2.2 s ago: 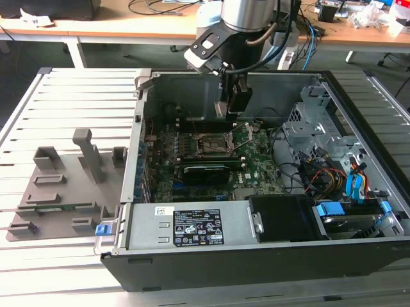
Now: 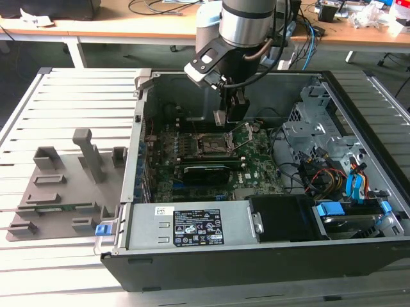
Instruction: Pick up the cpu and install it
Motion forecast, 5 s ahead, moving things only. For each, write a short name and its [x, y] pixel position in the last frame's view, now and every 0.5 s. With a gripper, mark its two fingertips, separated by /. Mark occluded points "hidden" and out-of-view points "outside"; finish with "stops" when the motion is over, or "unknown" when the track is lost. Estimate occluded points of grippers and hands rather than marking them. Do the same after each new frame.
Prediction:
silver CPU chip: [222, 118] [221, 121] [221, 123] [221, 125] [220, 127] [220, 129] [219, 130] [219, 132] [219, 134] [218, 136] [218, 138]
gripper: [227, 133]/[224, 118] [227, 135]/[223, 120] [227, 136]/[223, 121] [227, 138]/[223, 123] [226, 140]/[223, 125] [226, 141]/[222, 126] [226, 143]/[222, 128] [225, 145]/[222, 130] [225, 146]/[222, 132] [225, 148]/[222, 133] [225, 150]/[221, 135]

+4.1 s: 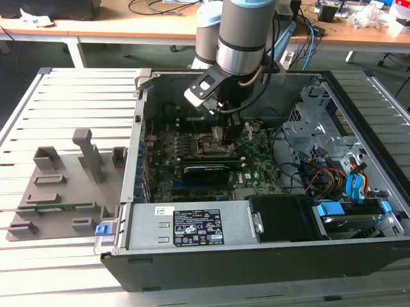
silver CPU chip: [218, 134] [218, 136] [218, 138] [218, 140] [218, 141] [218, 141] [217, 140] [217, 140] [217, 140] [216, 141] [212, 140]

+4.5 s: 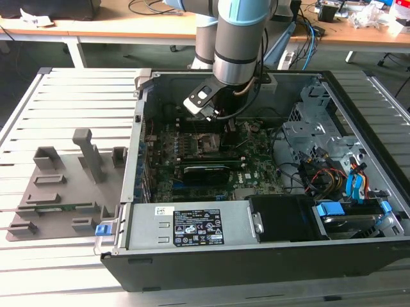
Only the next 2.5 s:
gripper: [223, 152]/[220, 139] [219, 151]/[216, 137] [216, 152]/[214, 138] stops

